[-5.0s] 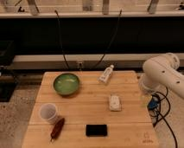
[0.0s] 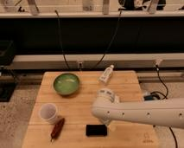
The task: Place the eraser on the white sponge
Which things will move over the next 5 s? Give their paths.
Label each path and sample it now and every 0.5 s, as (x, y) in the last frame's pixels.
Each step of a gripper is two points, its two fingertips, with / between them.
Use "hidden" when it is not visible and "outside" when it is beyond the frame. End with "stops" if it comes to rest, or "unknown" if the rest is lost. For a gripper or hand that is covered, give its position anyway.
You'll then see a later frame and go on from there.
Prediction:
robot's right gripper: (112, 132)/(96, 116) (109, 133)/(94, 118) (105, 130)/(96, 121) (104, 128)/(99, 123) (105, 126)/(103, 125) (107, 128)/(103, 124) (110, 133)/(99, 122) (111, 141)/(96, 122) (107, 144)/(94, 124) (105, 144)/(93, 125) (101, 138)/(95, 128)

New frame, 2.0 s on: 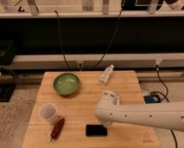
black rectangular eraser: (97, 130) (97, 130) (97, 130) (97, 130) (97, 130) (97, 130) (97, 130) (96, 131) (97, 131) (98, 130) (102, 126)
robot's right gripper: (105, 126)/(103, 125) (107, 128)/(103, 124) (110, 133)/(99, 122) (111, 141)/(96, 122) (107, 144)/(94, 124) (105, 144)/(93, 125) (101, 138)/(95, 128) (99, 134)/(98, 131) (99, 133)/(99, 132) (103, 131)/(102, 130) (106, 128)/(105, 127)

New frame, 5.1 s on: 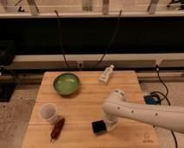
black rectangular eraser: (103, 126) (106, 120) (108, 116) (109, 111) (107, 108) (106, 105) (106, 102) (106, 99) (109, 98) (114, 98) (114, 98)
robot's right gripper: (107, 127)/(106, 125) (109, 123)/(108, 122) (112, 118)/(111, 117) (112, 115)/(112, 113) (111, 111)/(110, 109) (109, 108)/(108, 106) (108, 104)/(107, 103) (108, 102)/(107, 101) (112, 101)/(111, 100) (116, 101)/(116, 100) (117, 104)/(115, 99)

